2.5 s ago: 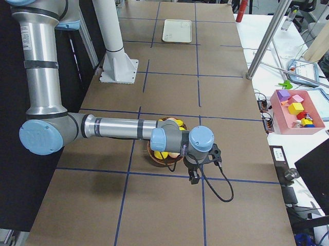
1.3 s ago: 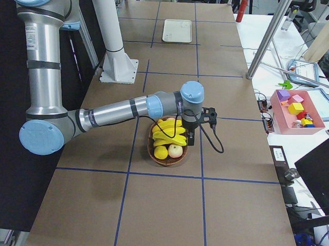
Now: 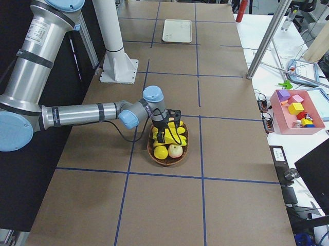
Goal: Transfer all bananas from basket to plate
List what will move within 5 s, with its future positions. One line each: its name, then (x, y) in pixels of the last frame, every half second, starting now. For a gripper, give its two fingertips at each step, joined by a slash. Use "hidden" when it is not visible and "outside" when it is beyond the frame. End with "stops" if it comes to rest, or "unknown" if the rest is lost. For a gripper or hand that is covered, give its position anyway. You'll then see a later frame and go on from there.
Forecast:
yellow banana: (169, 136) (169, 137) (169, 137) (169, 138) (176, 130) (185, 119) (193, 101) (197, 82) (197, 69) (197, 55) (194, 50)
robot's left gripper: outside/(176, 1) outside/(176, 1) outside/(176, 1) outside/(176, 1) outside/(176, 1) outside/(179, 0) outside/(187, 2) (191, 12)/(192, 16) (189, 29)/(191, 31) (191, 34)/(195, 34) (192, 38)/(197, 37)
robot's right gripper: (166, 128)/(164, 142) (166, 131)/(164, 144) (165, 134)/(165, 142) (165, 136)/(165, 141) (169, 134)/(170, 139) (179, 118)/(181, 123) (190, 98)/(192, 103) (192, 80)/(193, 85) (192, 68)/(193, 73) (188, 53)/(189, 58) (184, 47)/(185, 52)

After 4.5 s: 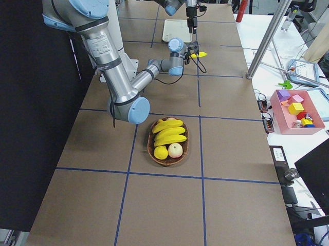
yellow banana: (197, 55) (194, 50) (192, 47) (191, 47) (192, 46) (192, 46) (194, 42) (192, 29) (189, 25) (186, 24) (182, 23)
robot's left gripper: (191, 34)/(195, 34) (192, 38)/(197, 37) (188, 45)/(194, 43) (188, 48)/(194, 47) (190, 49)/(193, 49) (191, 49)/(193, 49) (194, 46)/(196, 46) (196, 33)/(198, 33) (191, 24)/(193, 24) (185, 22)/(186, 23) (183, 22)/(185, 23)
robot's right gripper: (188, 53)/(189, 58) (184, 47)/(185, 52) (183, 46)/(184, 50) (182, 45)/(183, 50) (182, 45)/(183, 50) (182, 44)/(183, 49) (185, 40)/(187, 53) (193, 50)/(193, 62) (198, 68)/(198, 80) (197, 82)/(199, 94) (196, 85)/(198, 97)

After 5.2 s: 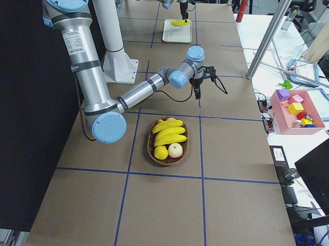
yellow banana: (168, 125) (168, 125) (168, 125) (168, 125) (168, 123) (168, 119) (169, 115) (174, 98) (180, 77) (186, 57) (189, 47)
robot's left gripper: (183, 20)/(185, 23) (184, 17)/(187, 20) (185, 18)/(188, 20) (186, 18)/(188, 20) (186, 18)/(188, 20) (186, 18)/(188, 20) (186, 18)/(188, 20) (188, 18)/(190, 19) (194, 19)/(195, 19) (197, 27)/(200, 25) (196, 34)/(200, 31)
robot's right gripper: (195, 86)/(197, 98) (184, 96)/(187, 108) (167, 111)/(170, 122) (160, 115)/(163, 126) (159, 122)/(161, 130) (160, 125)/(161, 130) (160, 117)/(161, 121) (168, 99)/(169, 103) (178, 73)/(178, 78) (179, 55)/(180, 60) (182, 46)/(182, 51)

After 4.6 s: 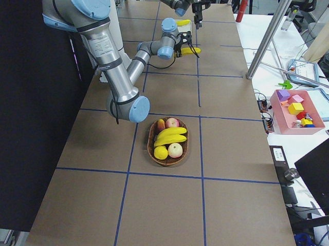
yellow banana: (188, 51) (189, 46) (190, 42) (190, 40) (190, 40) (191, 38) (189, 35) (186, 31) (182, 27) stops
robot's left gripper: (197, 29)/(200, 27) (196, 36)/(199, 33) (191, 44)/(194, 40) (191, 45)/(194, 43) (193, 45)/(194, 43) (193, 44)/(194, 43) (195, 35)/(197, 34) (188, 31)/(189, 31) (185, 27)/(187, 28) (185, 20)/(188, 21) (192, 17)/(194, 17)
robot's right gripper: (180, 52)/(180, 56) (182, 44)/(182, 49) (182, 41)/(183, 45) (182, 41)/(182, 45) (181, 39)/(182, 45) (182, 35)/(183, 47) (186, 49)/(187, 60) (189, 59)/(190, 70) (190, 60)/(190, 71) (191, 62)/(191, 72) (187, 72)/(189, 83)

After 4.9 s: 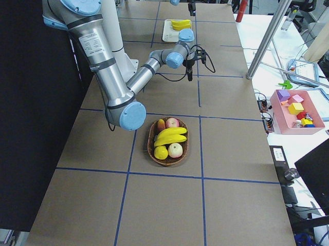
yellow banana: (170, 139) (170, 139) (170, 139) (170, 139) (170, 139) (170, 139) (170, 139) (171, 139) (172, 136) (179, 119) (186, 102)
robot's left gripper: (191, 17)/(193, 17) (193, 23)/(196, 23) (192, 26)/(195, 26) stops
robot's right gripper: (189, 70)/(190, 80) (177, 91)/(180, 101) (167, 114)/(171, 126) (166, 127)/(171, 140) (167, 133)/(171, 145) (166, 136)/(170, 146) (164, 136)/(168, 146) (164, 140)/(166, 145) (165, 136)/(167, 141) (169, 124)/(171, 128) (180, 103)/(183, 107)

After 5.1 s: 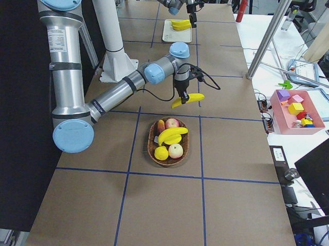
yellow banana: (187, 99) (187, 82) (187, 65) (187, 48) (186, 45) (185, 43) (185, 41) (188, 38) (190, 34) (188, 29) (186, 26)
robot's left gripper: (193, 28)/(195, 28) (194, 31)/(196, 30) (198, 32)/(201, 29) (198, 36)/(202, 32) (191, 43)/(195, 39) (187, 46)/(190, 43) (189, 46)/(190, 45) (191, 45)/(192, 44) (193, 40)/(195, 39) (191, 33)/(193, 32) (185, 29)/(187, 29)
robot's right gripper: (181, 99)/(183, 103) (186, 69)/(187, 73) (186, 55)/(187, 59) (180, 46)/(181, 50) (179, 42)/(179, 46) (179, 41)/(179, 45) (179, 41)/(179, 45) (179, 36)/(180, 48) (185, 48)/(185, 60) (189, 66)/(190, 77) (189, 83)/(192, 93)

